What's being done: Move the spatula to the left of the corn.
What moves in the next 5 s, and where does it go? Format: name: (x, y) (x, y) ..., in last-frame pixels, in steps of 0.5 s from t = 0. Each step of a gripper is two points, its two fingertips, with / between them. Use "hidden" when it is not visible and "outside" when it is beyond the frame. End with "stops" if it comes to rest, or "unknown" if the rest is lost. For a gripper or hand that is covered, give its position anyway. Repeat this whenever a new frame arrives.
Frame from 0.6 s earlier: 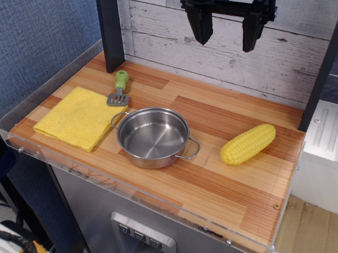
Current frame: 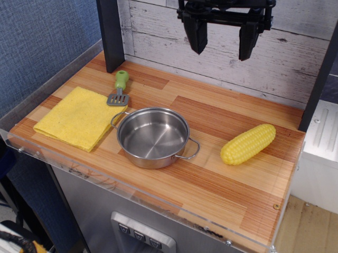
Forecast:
green-handled spatula: (119, 89) (119, 89) (119, 89) (119, 89) (119, 89) (119, 89) (119, 89) (119, 89) (120, 89) (120, 89) (124, 80)
black robot gripper: (199, 53)/(243, 60) (166, 43)/(209, 45) (133, 32)/(175, 30) (100, 22)/(141, 16) (92, 32)/(130, 25) (98, 52)/(133, 46) (103, 68)/(135, 63) (106, 80)/(138, 76) (110, 85)/(134, 82) (114, 89)/(130, 87) (117, 80)/(135, 78)

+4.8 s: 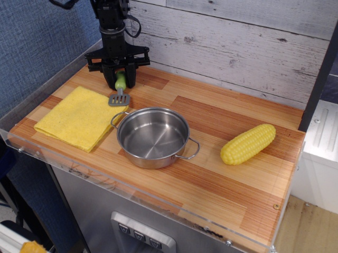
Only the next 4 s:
green-handled spatula: (120, 89) (129, 67) (139, 44) (165, 47) (201, 67) (229, 89) (225, 115) (223, 130) (223, 130)
black robot gripper: (114, 89)/(130, 87) (123, 67)/(142, 65) (133, 45)/(154, 43) (159, 47)/(181, 47) (197, 64)/(219, 66) (226, 85)/(248, 89) (222, 110)/(244, 116) (218, 125)/(246, 132) (214, 123)/(249, 133)

